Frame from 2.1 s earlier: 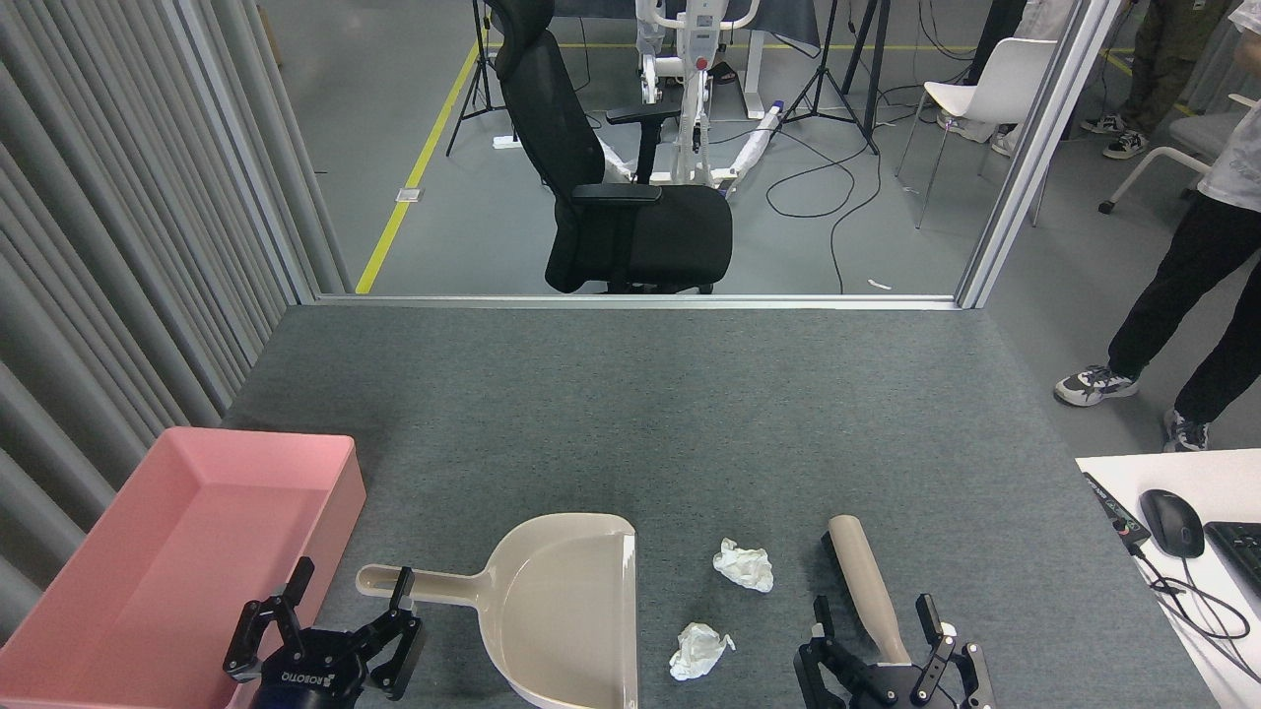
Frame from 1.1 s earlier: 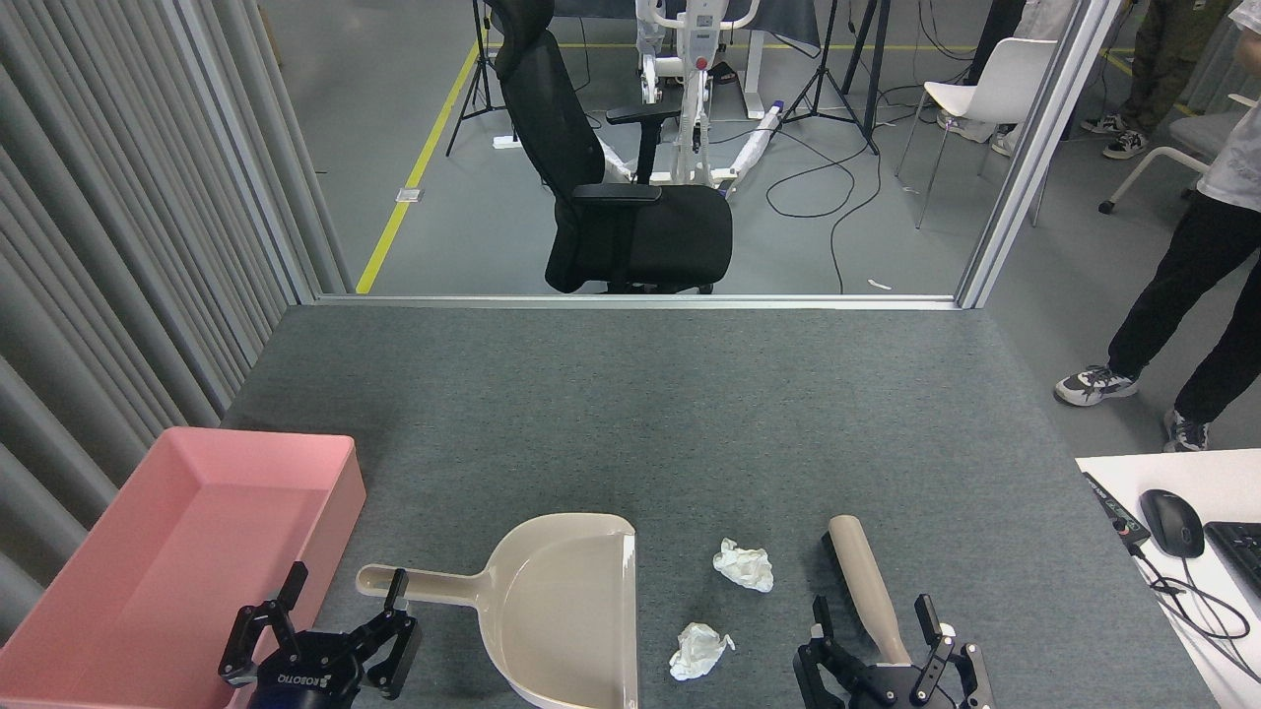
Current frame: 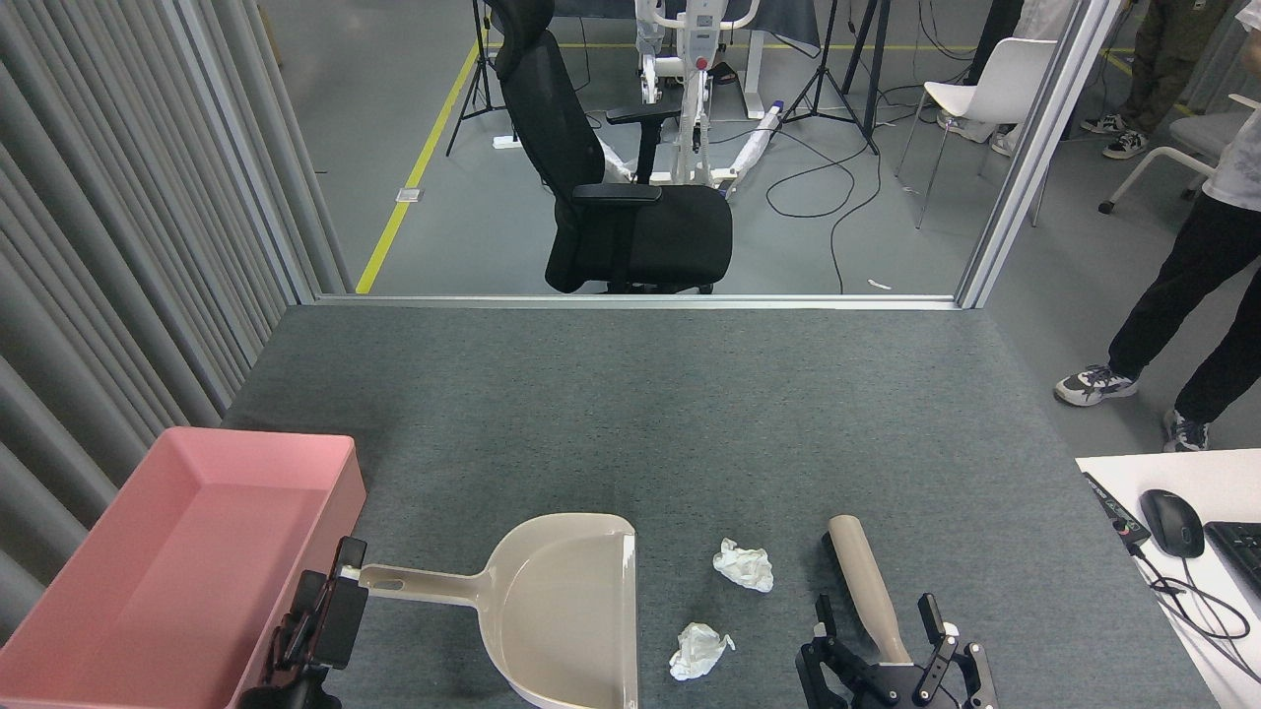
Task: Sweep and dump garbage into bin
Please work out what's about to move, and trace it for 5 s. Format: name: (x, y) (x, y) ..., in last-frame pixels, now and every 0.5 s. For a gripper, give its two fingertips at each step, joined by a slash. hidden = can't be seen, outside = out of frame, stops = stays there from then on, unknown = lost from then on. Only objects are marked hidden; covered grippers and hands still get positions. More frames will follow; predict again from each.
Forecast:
robot's left gripper: (315, 572)/(348, 540) (378, 577)/(394, 545) (377, 614)/(391, 580) (387, 626)/(401, 590) (393, 613)/(407, 574) (390, 605)/(408, 564) (376, 595)/(395, 552) (370, 593)/(389, 547) (369, 587)/(388, 541) (357, 582)/(377, 538) (358, 587)/(379, 543)
robot's right gripper: (923, 594)/(828, 595) (929, 595)/(833, 595) (931, 611)/(836, 612) (947, 652)/(853, 651) (958, 684)/(863, 683) (959, 689)/(864, 687) (957, 689)/(863, 688) (958, 693)/(863, 692) outside/(885, 707) outside (988, 704)/(897, 695)

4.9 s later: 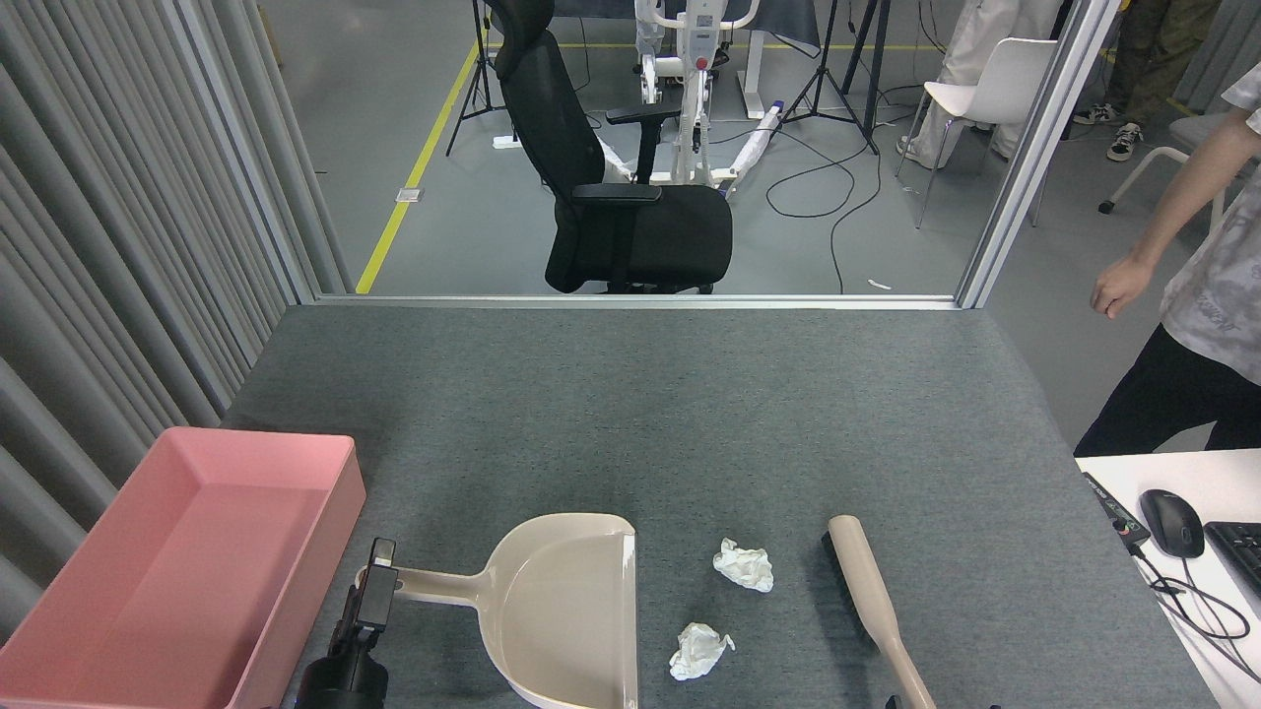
beige hand brush: (873, 607) (873, 607) (884, 607) (889, 605) (889, 605) (892, 606) (893, 608) (893, 609) (872, 610) (819, 613) (736, 615)
crumpled white paper ball: (743, 567) (743, 567) (743, 567) (743, 567) (743, 567) (743, 567) (743, 567) (743, 567) (743, 567) (730, 567) (678, 569)
robot's left gripper: (358, 586)/(379, 542) (359, 585)/(379, 541) (361, 585)/(385, 541) (363, 585)/(386, 541) (367, 580)/(387, 543) (366, 572)/(382, 543) (372, 575)/(383, 555) (385, 557)/(391, 547) stops
robot's right gripper: (991, 706)/(899, 697) (963, 690)/(900, 685) (943, 684)/(913, 682) (933, 681)/(915, 679) (932, 682)/(919, 681) (935, 682)/(922, 682) (937, 683)/(924, 683) (938, 684)/(925, 683) (919, 687)/(908, 687) (861, 689)/(861, 689) (796, 694)/(796, 694)

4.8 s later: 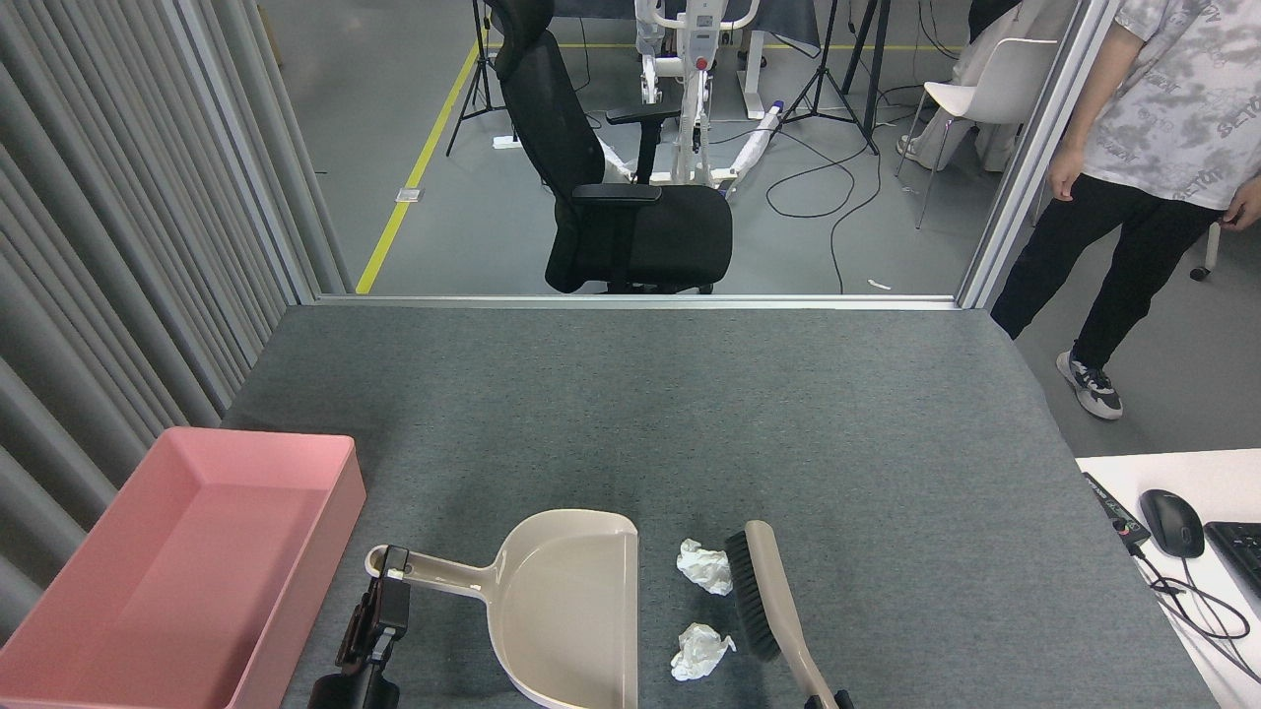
beige hand brush: (774, 614) (678, 616) (662, 581) (697, 623) (645, 632) (599, 628) (614, 576) (783, 564) (907, 558) (968, 549) (978, 568)
crumpled white paper ball: (705, 567) (637, 571) (625, 577) (625, 579) (575, 603) (531, 619) (522, 619) (526, 646) stops
crumpled white paper ball: (699, 652) (656, 664) (646, 656) (646, 654) (598, 667) (558, 677) stops
robot's right gripper: (827, 693)/(827, 693) (739, 703)/(739, 703) (717, 672)/(717, 672) (747, 702)/(747, 702) outside (643, 704)/(643, 704) (647, 649)/(647, 649) (853, 616)/(853, 616) (956, 621)/(956, 621) (1019, 599)/(1019, 599) (1070, 625)/(984, 632)

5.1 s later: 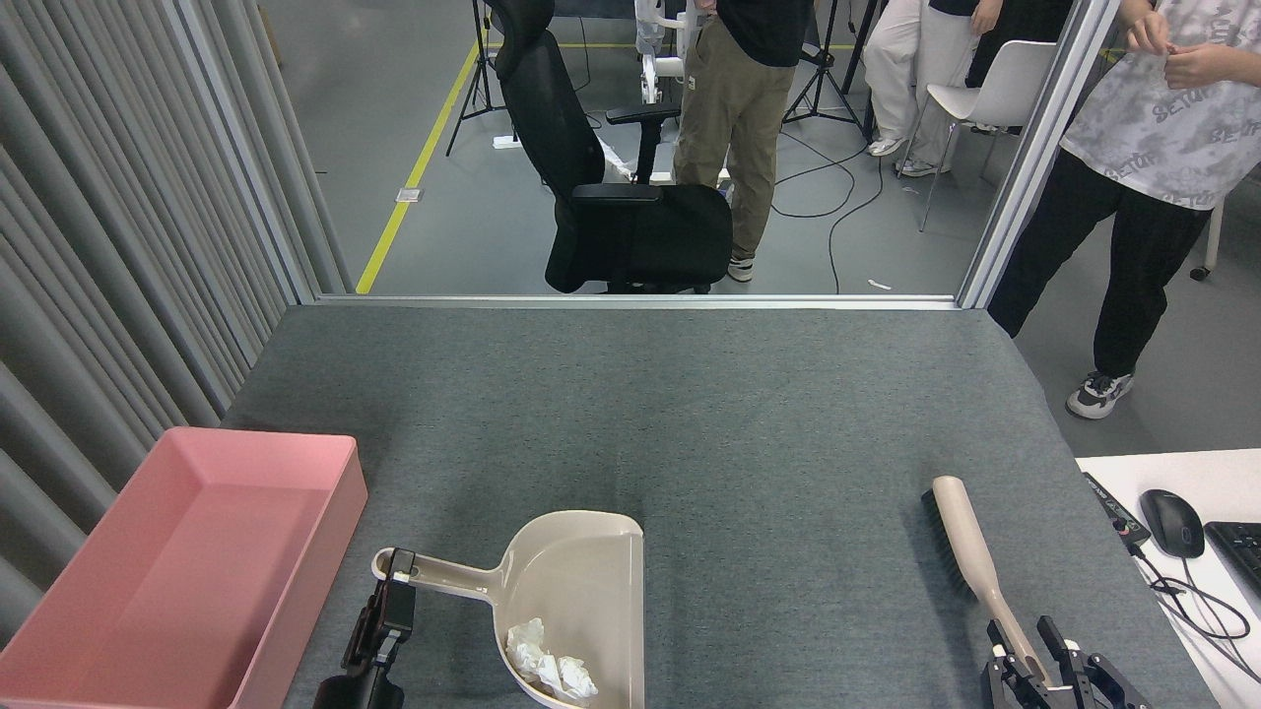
beige dustpan: (550, 603) (550, 602) (550, 601) (545, 596) (544, 595) (544, 580) (534, 560) (421, 517) (267, 473) (122, 433) (82, 453)
crumpled white paper ball: (526, 646) (526, 646) (526, 644) (520, 636) (518, 634) (518, 619) (510, 601) (399, 568) (241, 524) (88, 484) (91, 519)
crumpled white paper ball: (567, 676) (567, 675) (567, 674) (559, 670) (558, 670) (560, 652) (554, 635) (445, 597) (289, 553) (144, 515) (119, 554)
robot's left gripper: (401, 557)/(402, 556) (401, 557)/(402, 556) (399, 556)/(399, 555) (388, 538)/(388, 537) (392, 533)/(392, 532) (379, 536)/(379, 535) (364, 517)/(364, 517) (228, 486)/(228, 486) (39, 430)/(39, 430) outside outside
robot's right gripper: (1070, 626)/(984, 633) (1064, 622)/(981, 629) (1112, 614)/(1023, 621) (1109, 618)/(1020, 625) (1109, 619)/(1020, 626) (1108, 625)/(1019, 634) (1099, 632)/(1011, 642) (1094, 634)/(1007, 644) (1076, 667)/(990, 676) (1061, 670)/(974, 676) (1059, 666)/(972, 672)

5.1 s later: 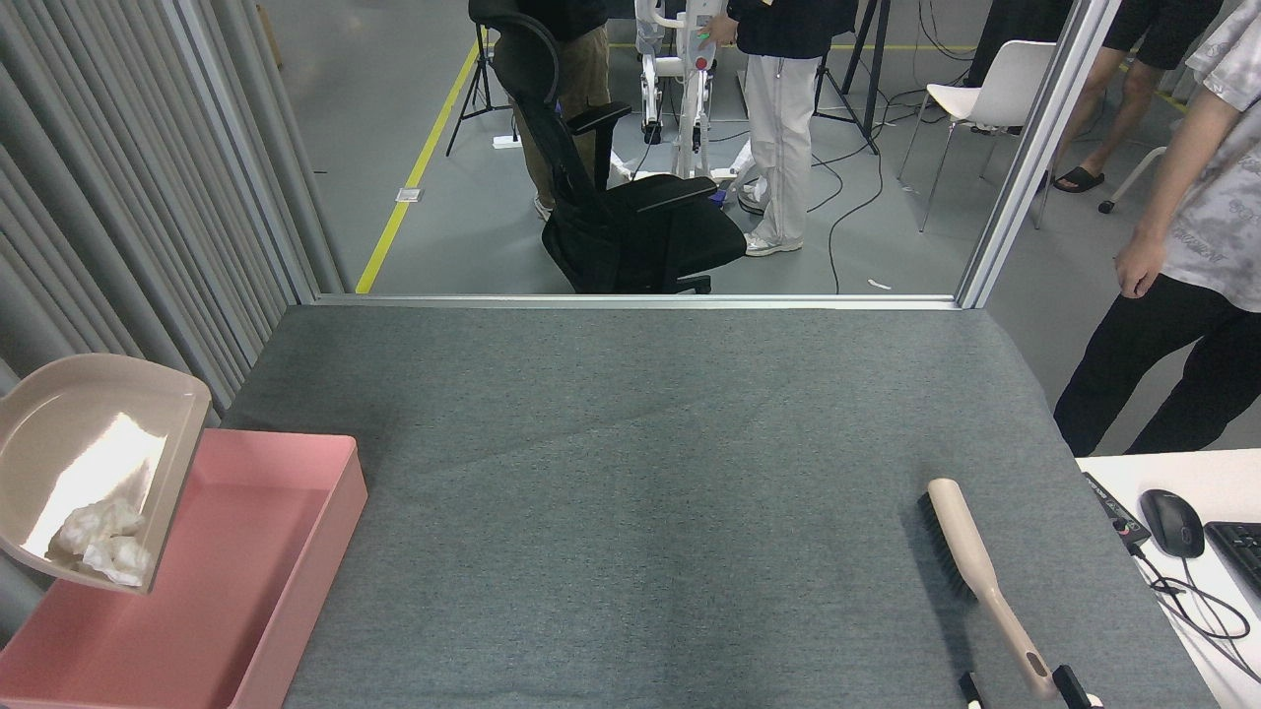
beige dustpan: (79, 457) (44, 422) (156, 375) (366, 482) (488, 568) (565, 595) (573, 603) (572, 608) (563, 616) stops
crumpled white paper ball: (95, 526) (270, 557) stops
crumpled white paper ball: (118, 561) (236, 628) stops
robot's left gripper: outside outside outside (188, 380)/(188, 380) (334, 478)/(334, 477) (418, 508)/(418, 507) (434, 524)/(435, 524) (406, 559)/(453, 533) (383, 565)/(435, 541) (332, 571)/(396, 559) (299, 553)/(385, 565)
robot's right gripper: (1059, 666)/(972, 672) (1053, 668)/(966, 672) (1056, 665)/(968, 670) (1079, 655)/(987, 665) (1118, 640)/(1022, 651) (1125, 632)/(1027, 642) (1115, 621)/(1018, 628) (1115, 617)/(1018, 625) (1116, 616)/(1019, 625) (1114, 614)/(1017, 623) (1100, 607)/(1002, 615)

